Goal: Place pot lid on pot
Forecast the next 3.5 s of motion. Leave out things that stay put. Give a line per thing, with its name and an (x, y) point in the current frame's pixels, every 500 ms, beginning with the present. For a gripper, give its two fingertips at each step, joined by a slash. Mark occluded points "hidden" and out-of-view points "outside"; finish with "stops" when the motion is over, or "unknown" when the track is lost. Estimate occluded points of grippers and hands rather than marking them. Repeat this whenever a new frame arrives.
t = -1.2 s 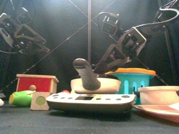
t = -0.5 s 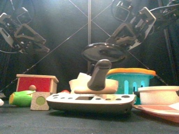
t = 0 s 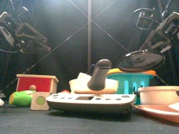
black-rimmed glass pot lid: (142, 61) (157, 75) (162, 80) (163, 80) (162, 82) (160, 84) (158, 85) (158, 86)
right gripper: (140, 50)/(143, 53) (150, 67)/(155, 67) (152, 73)/(158, 73) (153, 74)/(158, 74) (152, 77)/(158, 77) (152, 79)/(157, 79) (151, 81)/(157, 81) (151, 82)/(157, 82)

